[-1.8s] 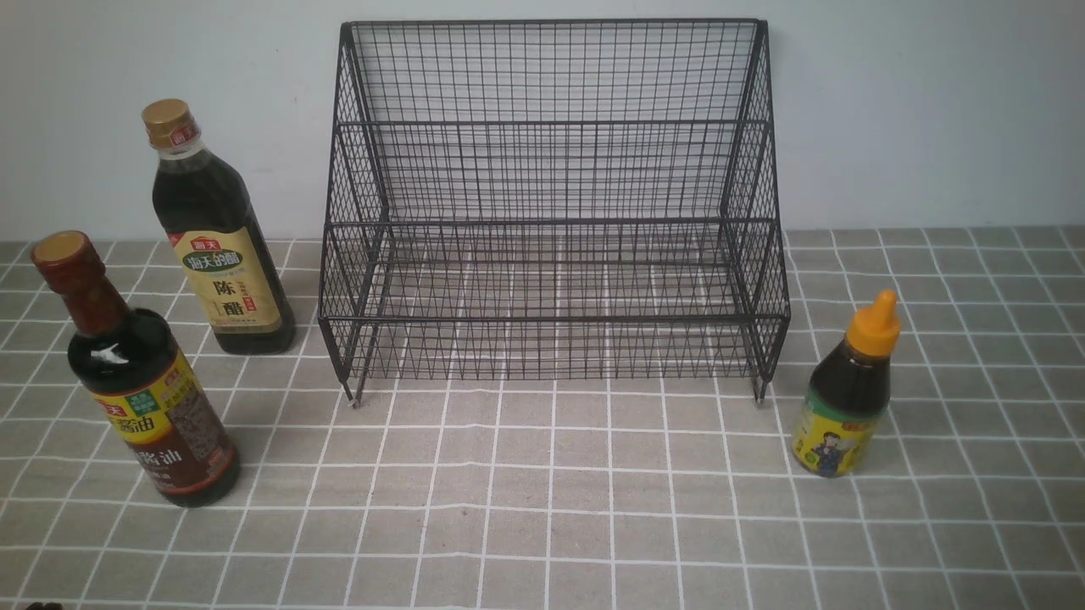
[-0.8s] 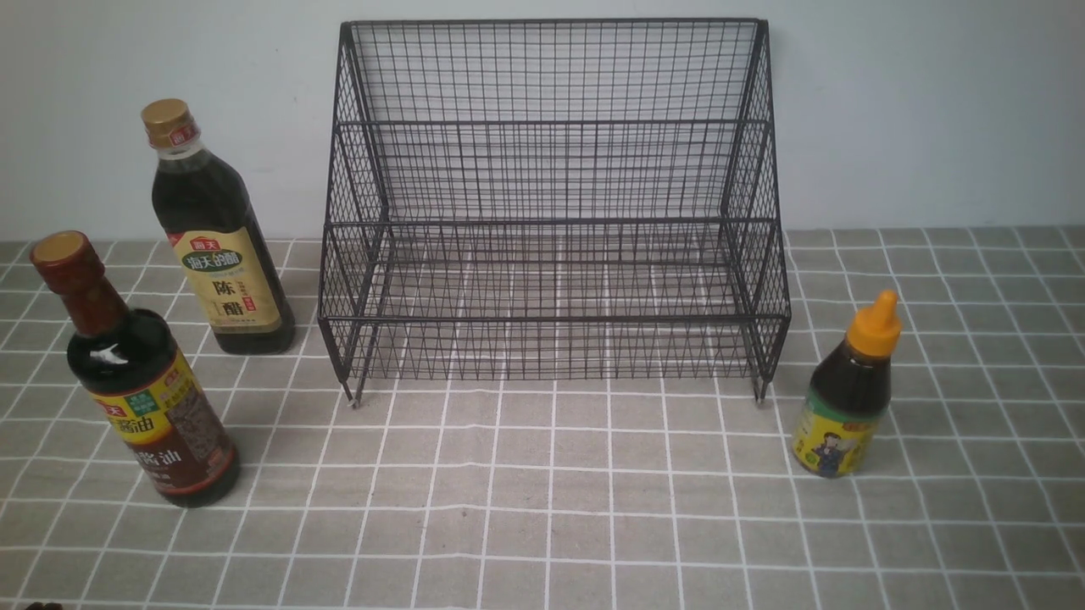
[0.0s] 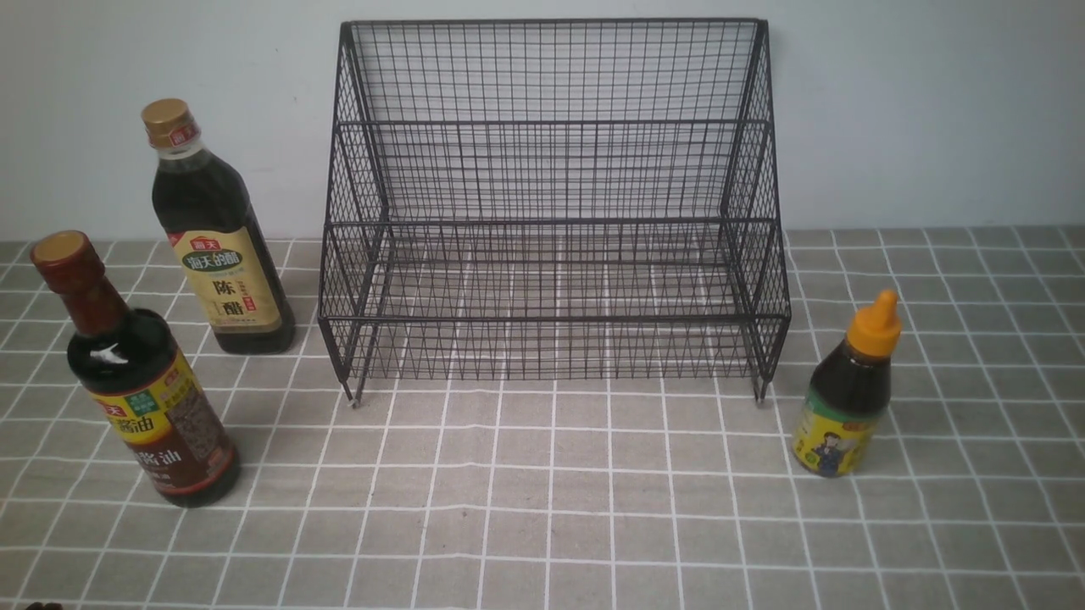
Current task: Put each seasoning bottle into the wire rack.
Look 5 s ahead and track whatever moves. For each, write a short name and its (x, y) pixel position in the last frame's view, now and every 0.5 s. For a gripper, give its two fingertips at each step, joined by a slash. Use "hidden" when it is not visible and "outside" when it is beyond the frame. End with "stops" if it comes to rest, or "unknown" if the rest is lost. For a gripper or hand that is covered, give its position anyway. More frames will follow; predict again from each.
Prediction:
small sauce bottle with orange cap: (846, 391) (846, 391) (856, 379) (881, 300) (802, 189) (760, 245) (735, 273) stops
robot's right gripper: outside (895, 277)/(945, 268) (842, 348)/(900, 337) (915, 211)/(962, 199) (809, 122)/(850, 115) (761, 182)/(797, 175) (724, 228)/(763, 213) (832, 71)/(889, 54) outside outside outside

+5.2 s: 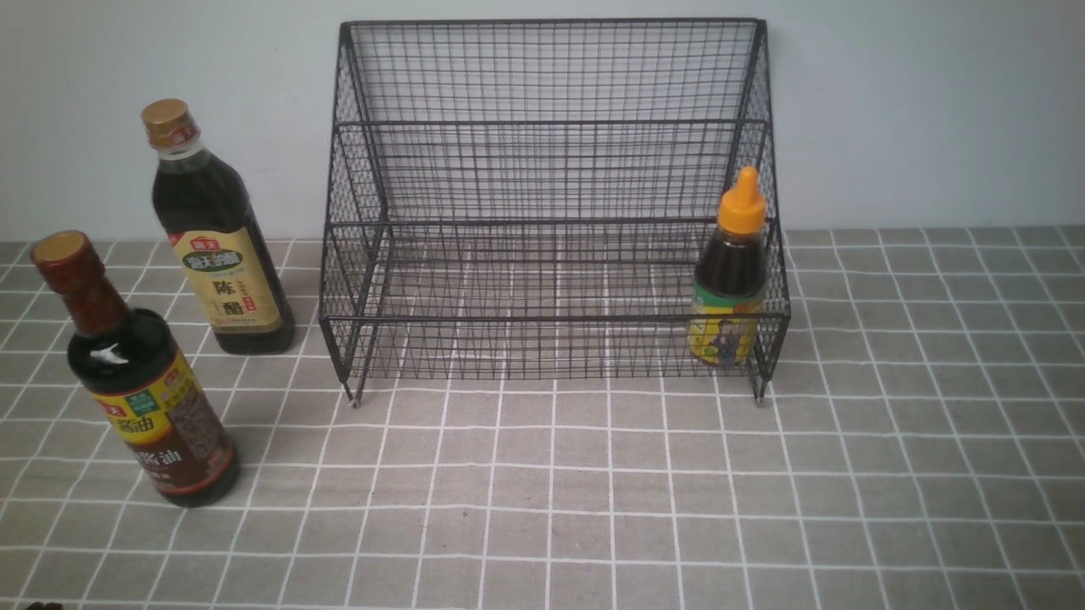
soy sauce bottle with red neck: (142, 383) (142, 383) (142, 383) (142, 383) (142, 383) (142, 383) (142, 383) (142, 383) (142, 383) (140, 357) (133, 293)
robot's left gripper: outside outside outside (0, 585)/(0, 585) outside (5, 318)/(5, 318) outside outside/(54, 201) outside/(85, 265) (29, 262)/(85, 266) outside/(39, 187)

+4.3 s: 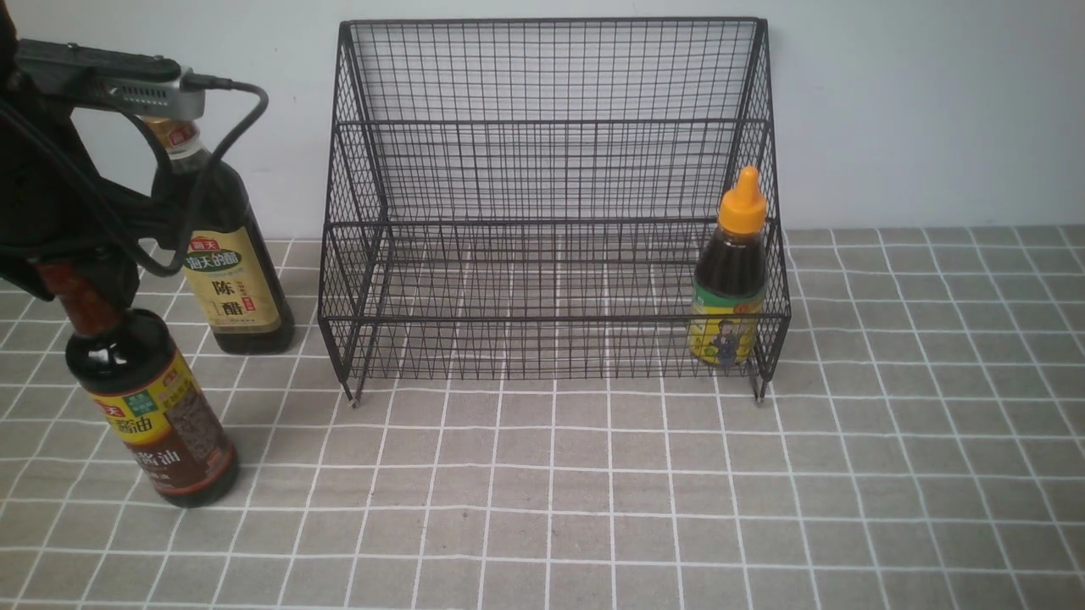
soy sauce bottle with red neck: (142, 383) (136, 319) (149, 254) (244, 187) (339, 120) (355, 115) (370, 109) (380, 128) (385, 163) (392, 186) (395, 186)
robot's left gripper: (9, 263)/(79, 268) (24, 257)/(76, 259) outside/(53, 47) outside outside outside outside outside (317, 1)/(355, 0) outside outside

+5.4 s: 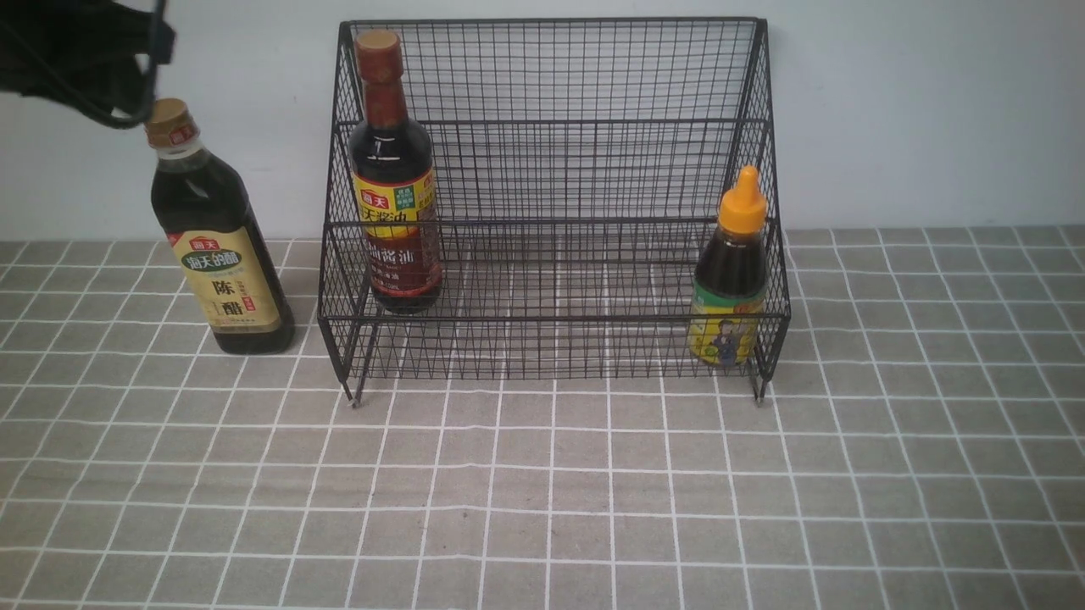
vinegar bottle with beige label: (215, 237) (216, 238) (220, 239) (141, 158) (232, 138) (292, 172) (348, 209) (363, 228) stops
robot's left gripper: (52, 64)/(90, 66) (99, 100)/(182, 112) (126, 105)/(173, 111) outside outside outside (277, 4)/(328, 7) (289, 66)/(340, 71) outside outside outside

